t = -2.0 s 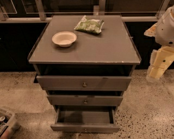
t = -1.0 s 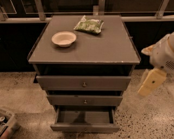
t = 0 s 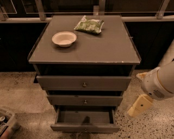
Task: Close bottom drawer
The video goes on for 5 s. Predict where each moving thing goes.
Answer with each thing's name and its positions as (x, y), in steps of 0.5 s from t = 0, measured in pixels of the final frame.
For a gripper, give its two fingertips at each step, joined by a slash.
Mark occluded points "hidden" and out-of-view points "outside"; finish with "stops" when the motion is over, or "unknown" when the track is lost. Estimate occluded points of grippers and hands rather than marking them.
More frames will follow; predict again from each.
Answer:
robot gripper with yellow fingers: (136, 75)/(129, 116) (134, 99)/(122, 133) (128, 111)/(119, 132) (124, 117)/(120, 126) (122, 120)/(121, 123) (116, 124)/(115, 126) (110, 125)/(109, 127) (110, 126)/(109, 128) (109, 127)/(108, 129) (108, 128)/(108, 130) (107, 129)/(106, 131)

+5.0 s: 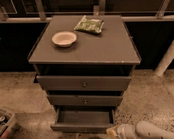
gray drawer with metal knob: (86, 118) (86, 118) (86, 118) (86, 118) (86, 118) (86, 118) (86, 118) (86, 116) (86, 114) (86, 112) (86, 108)
robot gripper with yellow fingers: (107, 129)/(106, 131) (106, 129)/(105, 131) (105, 129)/(104, 130) (103, 128)/(102, 130) (102, 129)/(101, 131) (101, 130)/(101, 131) (101, 129)/(101, 131) (101, 127)/(100, 129) (100, 125)/(100, 127) (100, 123)/(99, 126) (100, 121)/(99, 123)

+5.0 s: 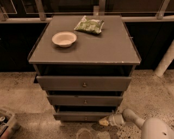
gray drawer with metal knob: (86, 108) (86, 108) (86, 108) (86, 107) (86, 106) stops
robot gripper with yellow fingers: (100, 121)/(99, 123) (99, 120)/(99, 122) (100, 119)/(100, 121) (100, 118)/(100, 120) (101, 117)/(100, 119) (102, 115)/(102, 117) (103, 114)/(103, 116) (103, 114)/(103, 116) (104, 116)/(104, 118) (105, 118)/(105, 120) (105, 120)/(105, 122)

